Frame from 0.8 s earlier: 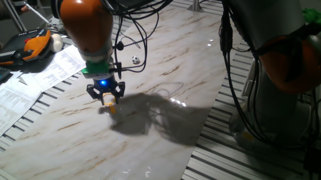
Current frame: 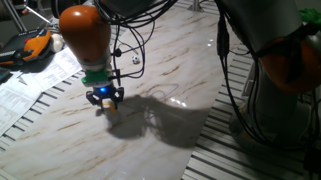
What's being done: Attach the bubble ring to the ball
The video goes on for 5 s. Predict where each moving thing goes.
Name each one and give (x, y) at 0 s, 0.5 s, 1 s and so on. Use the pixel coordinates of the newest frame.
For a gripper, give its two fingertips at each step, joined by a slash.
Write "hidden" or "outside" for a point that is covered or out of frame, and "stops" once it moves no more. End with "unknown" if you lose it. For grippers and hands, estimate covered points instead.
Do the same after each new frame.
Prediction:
yellow bubble ring: (110, 102) (109, 103) (109, 103) (110, 95) (112, 87) (112, 85) (113, 83) (118, 75) (124, 63) (128, 55) (132, 52)
gripper: (102, 107)/(114, 105) (106, 107)/(112, 106) (107, 105)/(111, 105) (109, 97)/(112, 96) (111, 89)/(115, 88) (111, 88)/(115, 88) (112, 87)/(116, 86) (118, 77)/(121, 76) (123, 67)/(126, 66) (127, 58)/(130, 57) (131, 56)/(134, 55)

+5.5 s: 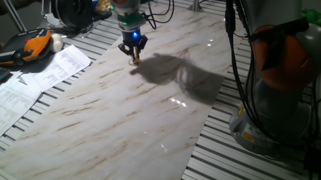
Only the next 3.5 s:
yellow bubble ring: (134, 54) (136, 57) (136, 60) (134, 62) stops
gripper: (133, 58)/(136, 57) (134, 61)/(137, 60) (135, 63)/(138, 62) (135, 64)/(137, 62) (132, 63)/(138, 61) (130, 62)/(136, 60) (124, 61)/(130, 58) (117, 62)/(122, 59)

